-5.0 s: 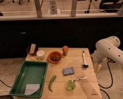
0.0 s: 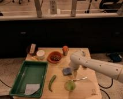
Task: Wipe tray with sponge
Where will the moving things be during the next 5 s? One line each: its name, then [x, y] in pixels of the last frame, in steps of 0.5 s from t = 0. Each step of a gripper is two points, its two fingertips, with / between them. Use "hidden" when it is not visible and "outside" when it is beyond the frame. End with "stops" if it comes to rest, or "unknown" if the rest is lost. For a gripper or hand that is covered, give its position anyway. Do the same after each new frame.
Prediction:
blue sponge: [68, 71] [67, 71] [65, 71] [63, 72] [61, 72] [60, 72] [58, 72] [56, 72] [55, 72] [53, 72] [51, 72]
robot's right gripper: [74, 78]/[69, 66] [73, 78]/[68, 67] [72, 78]/[68, 67] [70, 75]/[68, 70] [70, 73]/[70, 72] [70, 72]/[69, 71] [67, 72]/[67, 71] [64, 71]/[64, 70] [60, 71]/[60, 70] [55, 71]/[55, 70] [51, 71]/[51, 70]

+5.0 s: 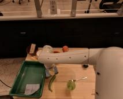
blue sponge: [51, 72] [50, 72] [49, 73] [47, 73] [46, 73] [44, 74] [43, 74] [42, 74] [40, 74] [39, 75] [38, 75]
robot's right gripper: [51, 71]/[51, 70] [46, 72]/[46, 71] [44, 72]/[43, 72] [41, 73]/[41, 72] [40, 74]/[39, 73] [39, 74]/[38, 73] [38, 74]/[37, 74] [38, 75]/[37, 74] [37, 75]/[37, 74] [37, 75]/[36, 74] [36, 75]/[36, 75]

